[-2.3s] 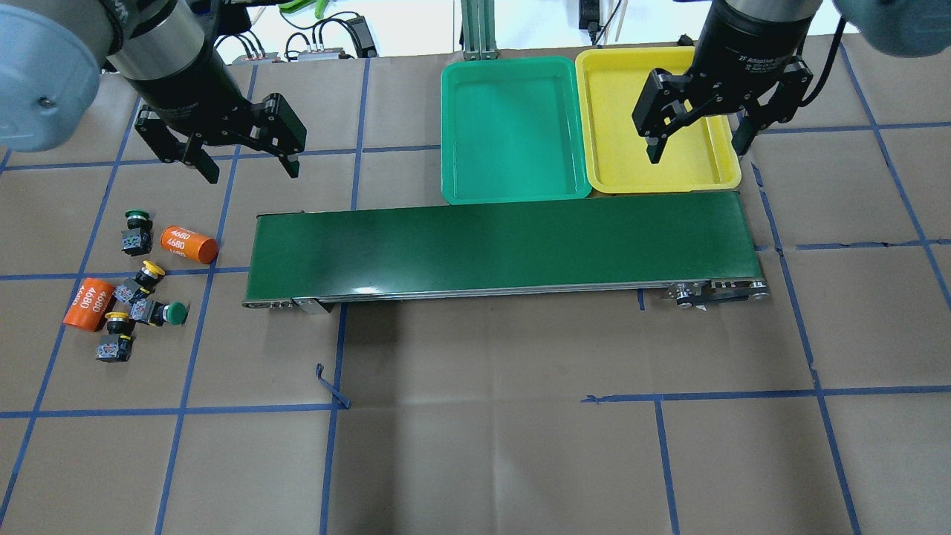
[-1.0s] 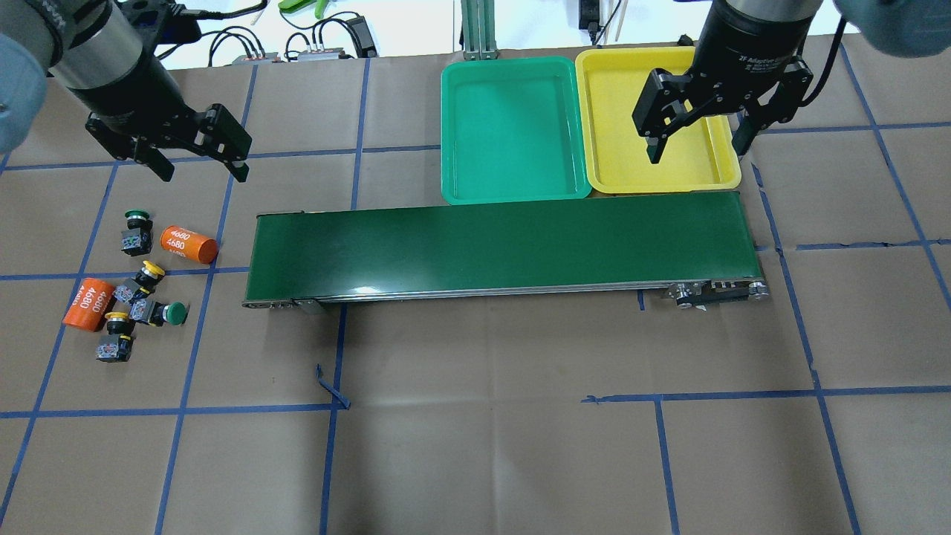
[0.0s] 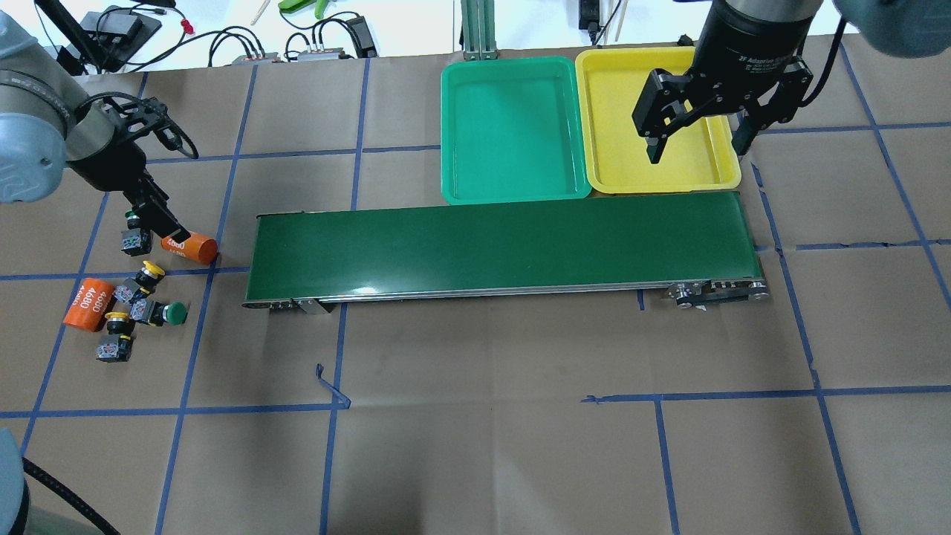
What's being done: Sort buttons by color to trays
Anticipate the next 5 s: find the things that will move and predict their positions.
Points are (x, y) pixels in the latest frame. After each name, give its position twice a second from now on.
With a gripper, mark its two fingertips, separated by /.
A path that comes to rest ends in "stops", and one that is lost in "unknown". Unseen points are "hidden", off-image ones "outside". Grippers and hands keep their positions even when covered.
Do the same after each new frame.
orange cylinder: (189, 245) (189, 245) (189, 245) (191, 245) (189, 231) (242, 224) (286, 234) (315, 241) (341, 245) (372, 244) (401, 242)
robot's left gripper: (161, 203)/(182, 237) (178, 223)/(171, 267) (195, 229)/(178, 272) (200, 235)/(186, 266) (194, 226)/(185, 250) (244, 214)/(237, 239) (293, 228)/(287, 252) (297, 225)/(288, 264) (230, 221)/(218, 268) (152, 270)/(128, 319) (153, 302)/(130, 350)
robot's right gripper: (654, 157)/(732, 151) (654, 158)/(732, 151) (654, 157)/(732, 151) (654, 157)/(732, 151) (654, 157)/(732, 151) (654, 158)/(732, 151) (655, 162)/(732, 152) (656, 173)/(726, 154) (652, 219)/(693, 178) (621, 248)/(628, 192) (602, 236)/(597, 176)

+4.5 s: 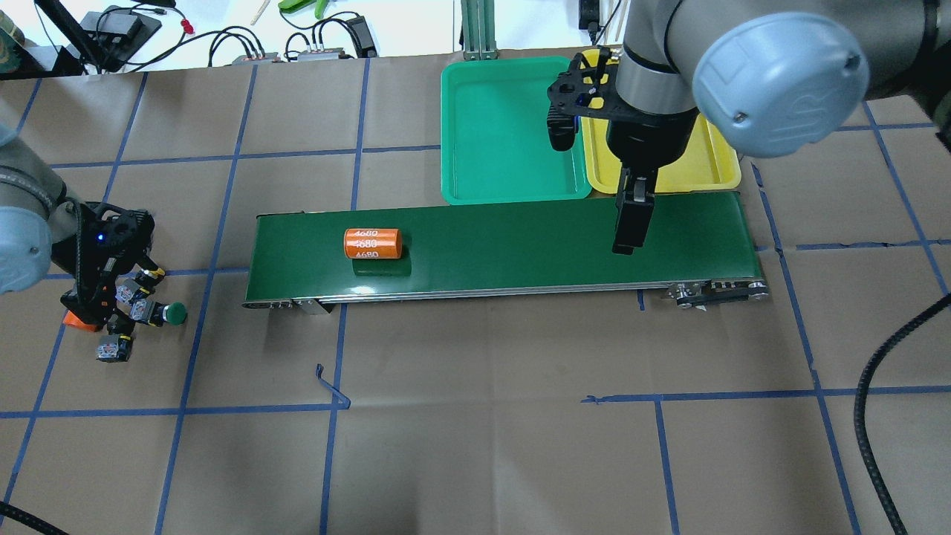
orange cylinder: (373, 244) (401, 242) (432, 241) (463, 239) (494, 237) (526, 236) (557, 234) (587, 233) (620, 232) (651, 231) (683, 229)
green push button: (159, 312) (159, 312) (159, 312) (159, 312) (168, 302) (204, 277) (255, 257) (299, 254) (329, 254) (359, 253) (389, 252)
robot's left gripper: (151, 271)/(128, 319) (153, 302)/(130, 350) (159, 301)/(139, 347) (168, 300)/(152, 342) (170, 302)/(161, 325) (202, 269)/(195, 291) (270, 253)/(268, 274) (285, 242)/(283, 273) (214, 233)/(218, 278) (96, 261)/(113, 300) (48, 267)/(72, 301)
robot's right gripper: (621, 248)/(627, 192) (602, 236)/(597, 176) (606, 235)/(601, 174) (607, 240)/(601, 180) (606, 249)/(601, 189) (607, 247)/(602, 186) (606, 237)/(603, 176) (607, 238)/(604, 175) (605, 242)/(602, 180) (605, 248)/(601, 187) (603, 255)/(599, 196)

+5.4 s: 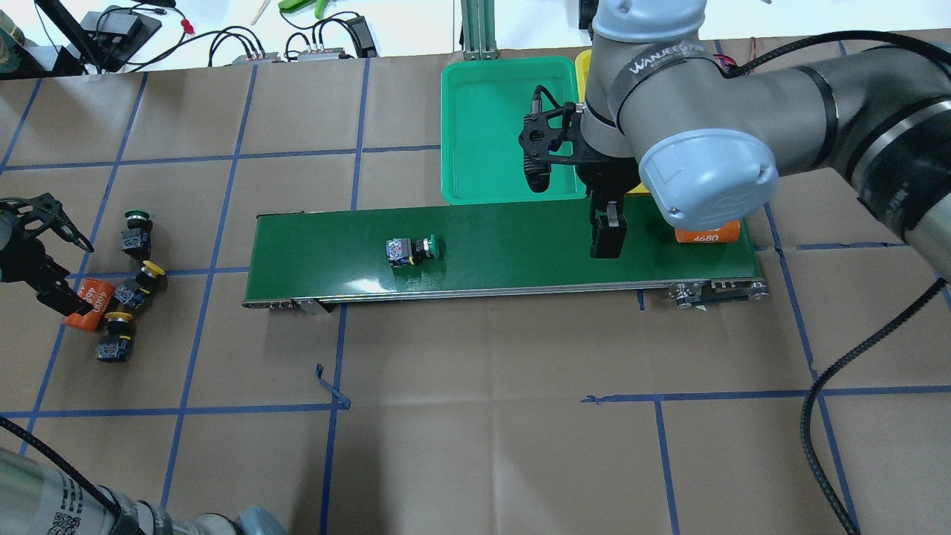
orange cylinder: (707, 227) (737, 225) hidden hidden hidden (811, 244) stops
green push button: (412, 251) (442, 250) (473, 248) (503, 246) (533, 243) (563, 227) (585, 195) (560, 160) (511, 156) (498, 164) (485, 172)
orange cylinder: (89, 303) (89, 303) (85, 300) (136, 267) (193, 230) (274, 235) (316, 257) (349, 258) (381, 248) (411, 242) (441, 237)
robot's left gripper: (61, 278)/(83, 310) (72, 295)/(91, 323) (72, 300)/(84, 317) (62, 265)/(73, 283) (170, 220)/(173, 244) (273, 224)/(269, 249) (296, 242)/(290, 278) (215, 236)/(216, 279) (95, 280)/(112, 314) (68, 326)/(97, 342) (96, 336)/(123, 342)
robot's right gripper: (596, 251)/(593, 193) (546, 235)/(543, 179) (482, 249)/(482, 197) (493, 262)/(488, 213) (530, 253)/(528, 211) (557, 240)/(556, 216) (593, 210)/(590, 187) (559, 166)/(556, 143) (502, 168)/(500, 142) (515, 135)/(510, 83) (573, 152)/(568, 98)

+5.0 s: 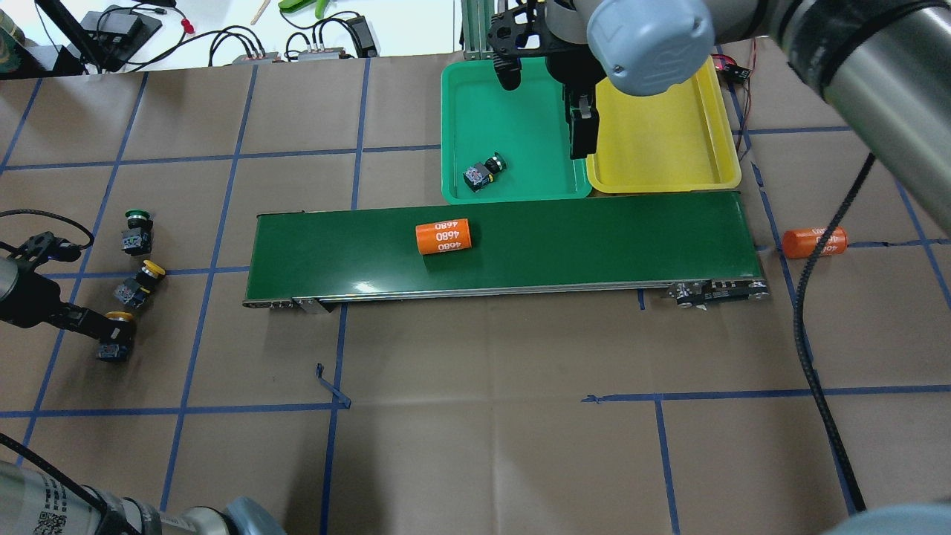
orange cylinder: (443, 236) (476, 236) (507, 235) (538, 234) (569, 233) (600, 232) (632, 230) (663, 228) (692, 226) (724, 224) hidden
yellow push button: (116, 337) (114, 335) (120, 309) (167, 273) (244, 256) (298, 248) (338, 248) (374, 249) (402, 248) (432, 247) (462, 246)
robot's left gripper: (98, 336)/(124, 342) (115, 339)/(130, 343) (103, 315)/(118, 319) (159, 268)/(171, 281) (251, 251)/(255, 271) (301, 249)/(298, 271) (337, 242)/(332, 264) (326, 213)/(320, 260) (211, 211)/(222, 257) (119, 248)/(138, 286) (117, 269)/(139, 302)
robot's right gripper: (577, 155)/(571, 101) (612, 196)/(599, 139) (612, 209)/(596, 153) (611, 210)/(597, 153) (608, 216)/(598, 157) (606, 216)/(597, 157) (606, 216)/(597, 158) (606, 217)/(597, 158) (601, 215)/(592, 157) (555, 216)/(551, 161) (495, 236)/(495, 184)

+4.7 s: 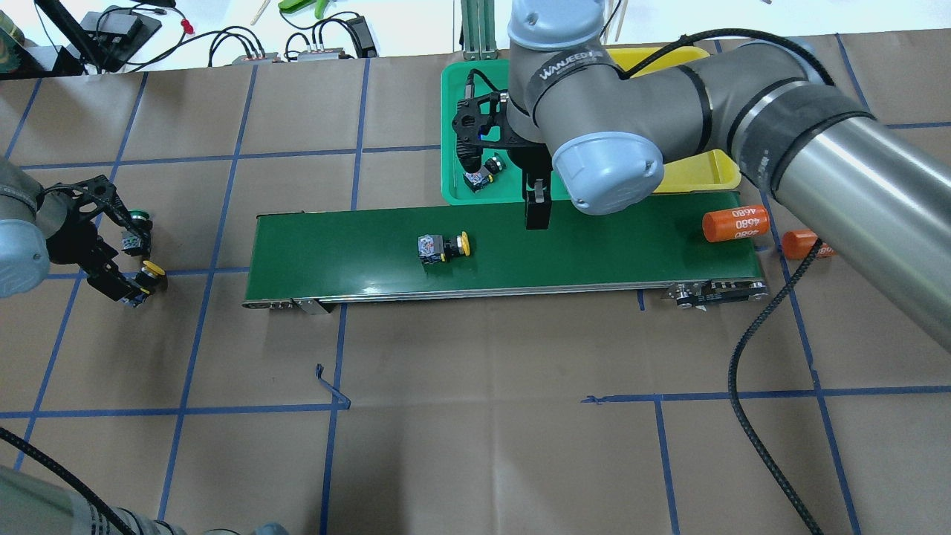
orange cylinder: (736, 223) hidden hidden hidden (761, 196) (761, 196) (761, 196) (761, 196) (761, 196) (761, 196) hidden
yellow push button: (443, 247) (473, 245) (504, 245) (536, 239) (568, 214) (614, 169) (654, 140) (660, 147) (661, 149) hidden hidden
yellow push button: (140, 284) (140, 284) (138, 282) (151, 251) (229, 233) (303, 239) (331, 245) (357, 246) (387, 246) (417, 244) (448, 244)
robot's left gripper: (112, 259)/(134, 294) (122, 273)/(143, 305) (128, 283)/(138, 297) (135, 254)/(144, 271) (218, 225)/(220, 246) (296, 233)/(292, 254) (325, 239)/(320, 260) (298, 213)/(292, 254) (179, 200)/(195, 239) (104, 203)/(143, 222) (87, 235)/(130, 239)
robot's right gripper: (532, 222)/(530, 167) (485, 245)/(484, 193) (498, 257)/(492, 208) (535, 251)/(531, 209) (564, 225)/(561, 204) (616, 177)/(611, 156) (656, 149)/(652, 128) (670, 147)/(665, 105) (655, 167)/(647, 116) (592, 206)/(588, 153) (511, 246)/(513, 193)

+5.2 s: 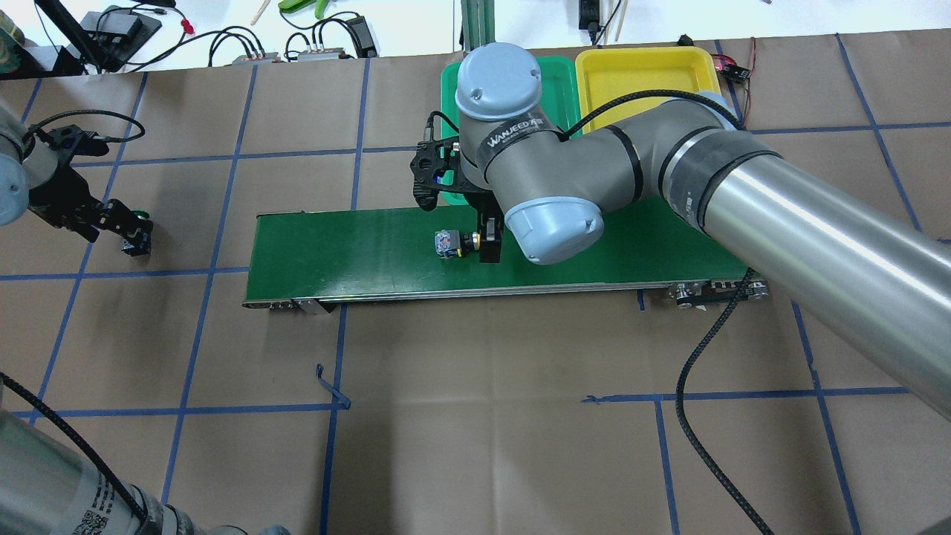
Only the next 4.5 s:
yellow push button: (461, 244) (489, 242) (522, 238) (551, 225) (608, 169) (645, 122) (655, 109) (651, 117) stops
green push button: (137, 233) (137, 233) (137, 233) (129, 215) (162, 176) (245, 187) (309, 224) (337, 243) (372, 246) (405, 245)
robot's left gripper: (94, 238)/(136, 242) (103, 232)/(144, 236) (117, 238)/(152, 242) (120, 221)/(141, 226) (148, 175)/(163, 191) (246, 176)/(247, 198) (315, 221)/(310, 245) (337, 230)/(330, 259) (329, 196)/(339, 245) (301, 170)/(335, 212)
robot's right gripper: (490, 252)/(492, 199) (486, 262)/(482, 212) (524, 251)/(519, 205) (555, 237)/(554, 215) (611, 185)/(608, 163) (655, 123)/(650, 101) (666, 110)/(661, 89) (674, 111)/(664, 67) (657, 132)/(647, 84) (617, 181)/(612, 130)

